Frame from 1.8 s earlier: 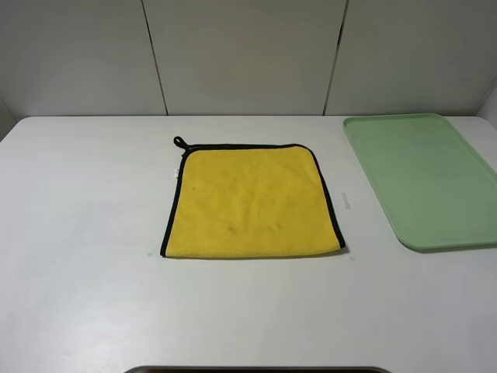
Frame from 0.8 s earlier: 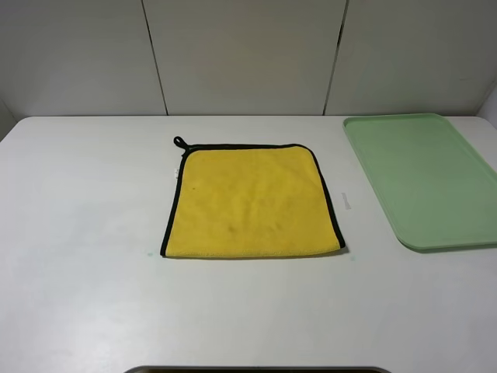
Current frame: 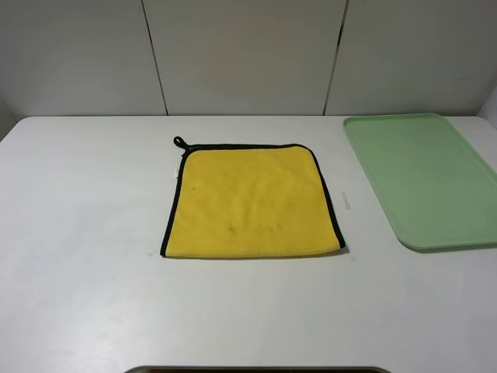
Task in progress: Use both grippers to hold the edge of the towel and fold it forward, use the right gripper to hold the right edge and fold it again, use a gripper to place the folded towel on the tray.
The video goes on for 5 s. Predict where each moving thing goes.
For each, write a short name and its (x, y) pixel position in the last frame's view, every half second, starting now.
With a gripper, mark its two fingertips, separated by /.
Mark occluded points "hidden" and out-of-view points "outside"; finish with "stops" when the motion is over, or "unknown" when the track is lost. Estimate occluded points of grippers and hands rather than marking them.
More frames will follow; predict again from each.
left gripper: outside outside outside (64, 166)/(19, 124) (92, 199)/(61, 150) (135, 249)/(126, 188) (159, 258)/(159, 201) (157, 262)/(168, 209) (156, 262)/(169, 210) (157, 265)/(170, 212) (159, 269)/(174, 216)
right gripper: outside outside outside (457, 111)/(495, 74) (405, 149)/(439, 104) (327, 207)/(353, 152) (330, 234)/(337, 178) (333, 259)/(326, 202) (333, 269)/(320, 215) (332, 277)/(316, 223) (331, 282)/(314, 229)

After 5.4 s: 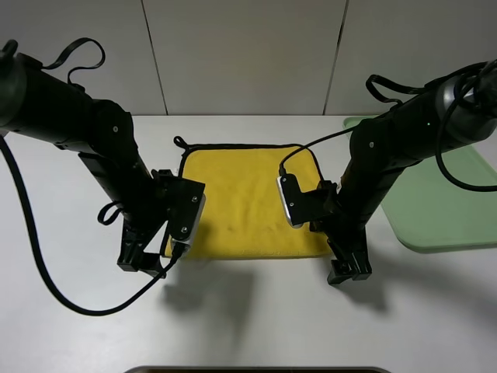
yellow towel with black trim: (252, 202) (252, 202) (252, 202) (251, 204) (250, 207) (250, 210) (251, 212) (252, 206) (255, 204) (257, 206) (259, 211)
left gripper: (165, 276)/(178, 222) (168, 282)/(181, 228) (173, 275)/(182, 233) (178, 260)/(183, 238) (182, 248)/(184, 241) (181, 249)/(183, 242) (177, 249)/(179, 242) (174, 234)/(176, 227) (165, 223)/(167, 216) (156, 213)/(159, 207) (148, 211)/(150, 205)
right gripper: (329, 283)/(312, 229) (328, 283)/(311, 229) (327, 283)/(310, 229) (322, 277)/(309, 232) (316, 267)/(309, 237) (312, 252)/(311, 245) (316, 252)/(315, 244) (319, 236)/(319, 228) (327, 223)/(328, 216) (339, 219)/(341, 211) (348, 217)/(351, 209)

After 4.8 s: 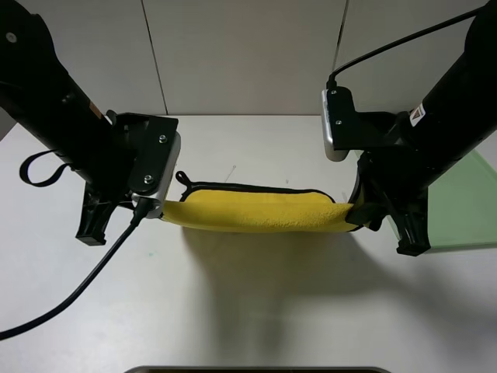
yellow towel with black trim: (259, 209) (260, 214) (261, 219) stops
left gripper: (152, 211)/(155, 205) (144, 211)/(146, 205) (155, 210)/(157, 204) (172, 210)/(174, 204) (182, 204)/(184, 197) (188, 205)/(187, 185) (191, 213)/(187, 169) (182, 216)/(176, 161) (161, 199)/(135, 141) (69, 197)/(39, 147) outside
right gripper: (347, 220)/(350, 211) (348, 213)/(352, 206) (345, 209)/(348, 202) (338, 206)/(340, 199) (334, 202)/(336, 196) (335, 206)/(335, 185) (337, 215)/(335, 170) (333, 215)/(335, 163) (326, 207)/(339, 152) (324, 207)/(341, 150) (321, 208)/(340, 151)

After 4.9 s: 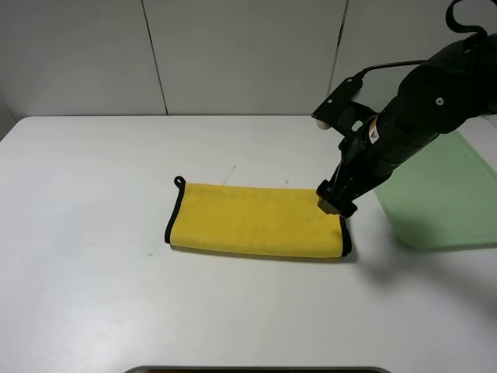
yellow towel with black trim: (259, 221) (259, 221) (259, 221) (259, 221) (259, 221) (259, 221) (259, 221) (259, 221) (261, 221) (264, 220) (273, 218)
right gripper: (322, 208)/(340, 151) (319, 209)/(340, 151) (312, 207)/(351, 166) (305, 204)/(363, 181) (313, 200)/(376, 193) (322, 205)/(382, 205) (318, 228)/(376, 222) (316, 241)/(371, 234) (320, 240)/(358, 235) (329, 234)/(342, 232) (338, 226)/(349, 224)

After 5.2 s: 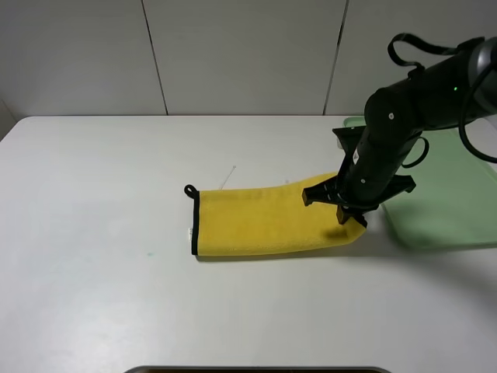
yellow towel with black trim: (276, 218) (298, 199) (300, 200) (301, 201) (299, 202) (290, 202) (287, 203) (288, 204) (289, 205) stops
right gripper: (342, 223)/(352, 220) (358, 182)/(367, 177) (348, 185)/(356, 180) (337, 187)/(345, 183) (321, 192)/(329, 187) (296, 197)/(305, 192) (287, 197)/(297, 192) (287, 193)/(306, 185) (290, 184)/(324, 170) (292, 174)/(343, 155) (305, 185)/(353, 164)

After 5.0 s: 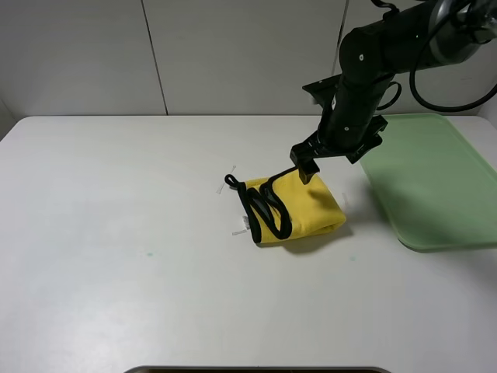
yellow towel with black trim: (290, 207) (290, 208) (290, 210) (295, 207) (296, 206) (303, 200) (325, 180) (376, 165) (422, 162) (422, 161) (422, 165)
right gripper: (305, 183)/(353, 163) (302, 199)/(344, 177) (301, 206)/(340, 183) (308, 199)/(328, 188) (315, 193)/(322, 189) (319, 181)/(326, 177) (339, 155)/(346, 151) (394, 145)/(401, 142) (443, 149)/(450, 146) (441, 149)/(450, 145) (426, 153)/(471, 145)

